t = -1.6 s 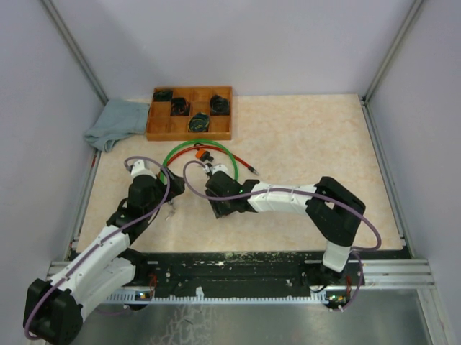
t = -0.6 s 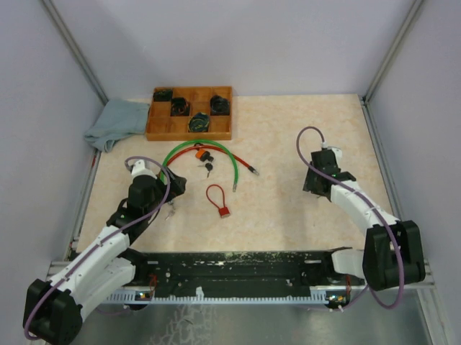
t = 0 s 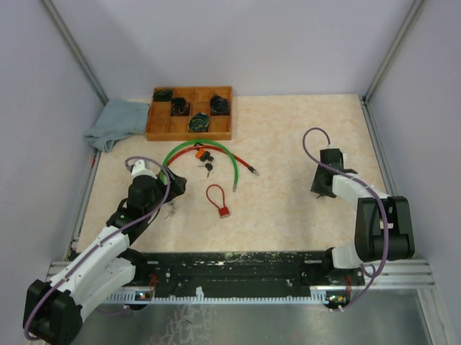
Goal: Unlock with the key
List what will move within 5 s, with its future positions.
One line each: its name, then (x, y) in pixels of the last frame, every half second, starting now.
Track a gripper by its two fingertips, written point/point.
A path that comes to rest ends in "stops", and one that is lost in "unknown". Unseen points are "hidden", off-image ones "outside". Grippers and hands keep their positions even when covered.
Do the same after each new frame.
small silver keys: (319, 196) (311, 197) (295, 194) (261, 189) (239, 187) (234, 192) (237, 196) hidden hidden hidden hidden
robot's left gripper: (165, 188)/(184, 179) (167, 187)/(186, 179) (185, 190)/(202, 185) (210, 188)/(222, 189) (220, 185)/(228, 187) (222, 185)/(227, 186) (209, 188)/(219, 187) (192, 193)/(205, 188) (193, 198)/(205, 193) (199, 201)/(211, 196) (210, 200)/(219, 195)
robot's right gripper: (317, 191)/(325, 194) (318, 194)/(319, 194) (300, 190)/(300, 190) (264, 182)/(264, 182) (236, 181)/(236, 181) (231, 181)/(232, 181) (238, 187)/(244, 186) (237, 201)/(244, 196) (237, 200)/(241, 197) (241, 200)/(241, 200) (236, 197)/(237, 197)

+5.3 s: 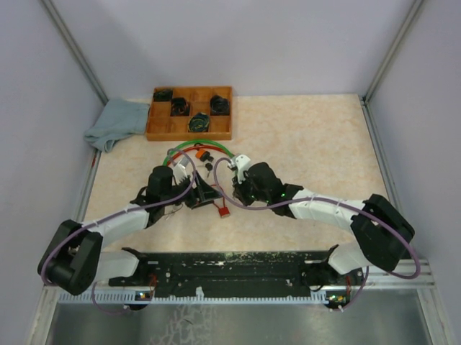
robot's left gripper: (214, 200)/(222, 194) (207, 199)/(217, 195) (202, 199)/(214, 195) (197, 197)/(210, 192) (200, 198)/(212, 194) (208, 196)/(218, 193) (216, 194)/(222, 192) (220, 190)/(223, 188) stops
robot's right gripper: (234, 194)/(234, 194) (249, 214)/(252, 212) (242, 216)/(249, 210) (243, 218)/(248, 214) (244, 213)/(245, 212) (240, 208)/(240, 208) (234, 198)/(234, 198) (228, 194)/(228, 194) (226, 194)/(226, 194) (226, 195)/(226, 195) (229, 198)/(233, 194)

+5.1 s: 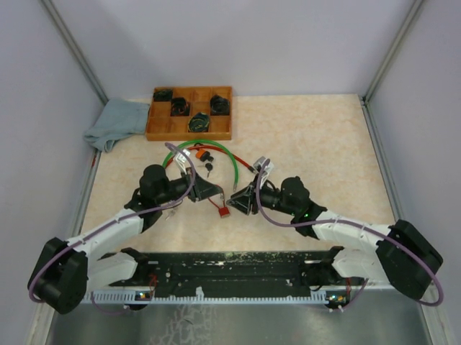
robot's right gripper: (227, 201)/(230, 196) (222, 202)/(224, 198) (222, 198)/(222, 197) (222, 198)/(222, 198) (223, 197)/(223, 197) (227, 194)/(229, 190) (232, 196)/(237, 185) (230, 197)/(231, 189) stops

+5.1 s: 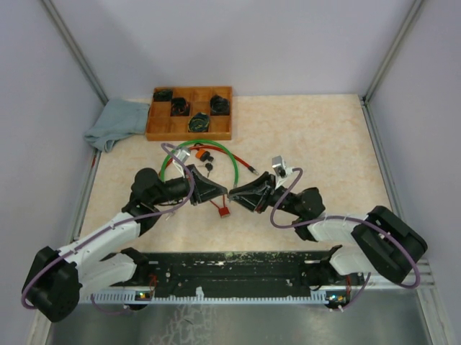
small silver keys: (228, 196) (228, 195) (229, 196) (229, 198) (229, 198) (229, 197) (228, 197) (228, 196) (230, 192) (241, 191) (249, 196)
robot's left gripper: (227, 190)/(227, 190) (226, 189)/(226, 189) (228, 190)/(228, 190) (228, 189)/(228, 189) (227, 188)/(227, 188) (226, 187)/(226, 187) (226, 186)/(226, 186) (227, 187)/(227, 187) (221, 183)/(226, 189) (211, 194)/(225, 191) (213, 208)/(229, 206)
robot's right gripper: (229, 194)/(229, 191) (229, 193)/(229, 191) (229, 194)/(229, 194) (228, 195)/(228, 194) (227, 197)/(228, 194) (228, 195)/(229, 190) (227, 194)/(228, 190) (227, 192)/(227, 192) (230, 190)/(230, 190) (243, 190)/(243, 190) (252, 196)/(252, 196)

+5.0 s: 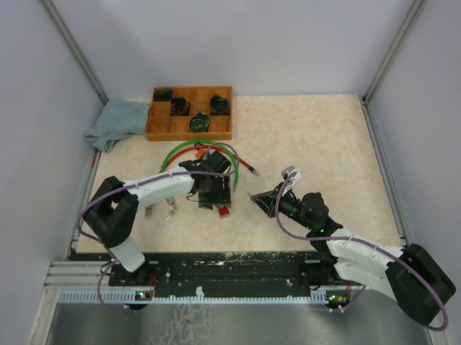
red cable padlock: (219, 203) (218, 197) (218, 191) (219, 182) (222, 178) (224, 174) (225, 174) (226, 175) (226, 175) (226, 179) (226, 181)
small silver keys: (250, 196) (246, 199) (242, 202) (237, 203) (236, 199) stops
robot's left gripper: (213, 208)/(229, 206) (217, 212)/(230, 211) (215, 211)/(223, 210) (218, 189)/(227, 186) (223, 179)/(231, 176) (226, 181)/(234, 178) (226, 183)/(234, 179) (227, 184)/(235, 180) (228, 185)/(236, 181) (228, 189)/(235, 185) (229, 190)/(236, 185)
robot's right gripper: (252, 196)/(252, 196) (253, 196)/(253, 196) (252, 198)/(252, 198) (238, 204)/(238, 204) (235, 201)/(235, 201) (234, 193)/(235, 193) stops

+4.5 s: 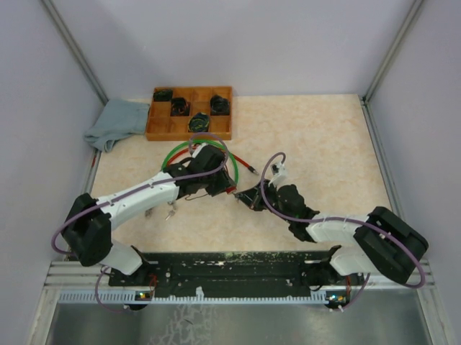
red cable padlock: (225, 180) (226, 181) (226, 185) (223, 180) (219, 177) (219, 177) (220, 178) (219, 177) (210, 177) (207, 177) (213, 182)
small silver keys: (236, 196) (236, 197) (235, 200) (231, 196) (228, 194) (229, 193) (228, 193) (226, 192) (223, 194) (223, 197) (226, 204)
robot's left gripper: (228, 189)/(235, 185) (229, 190)/(236, 186) (230, 195)/(238, 190) (224, 185)/(230, 180) (220, 183)/(226, 178) (221, 184)/(228, 179) (222, 184)/(229, 180) (223, 184)/(229, 180) (218, 184)/(222, 183) (217, 183)/(221, 185) (220, 189)/(224, 192)
robot's right gripper: (236, 194)/(237, 194) (236, 195)/(236, 195) (236, 197)/(236, 197) (231, 193)/(235, 192) (230, 194)/(233, 193) (229, 193)/(231, 192) (229, 191)/(229, 191) (228, 189)/(228, 189) (224, 189)/(224, 189) (223, 188)/(223, 188) (233, 182)/(234, 182)

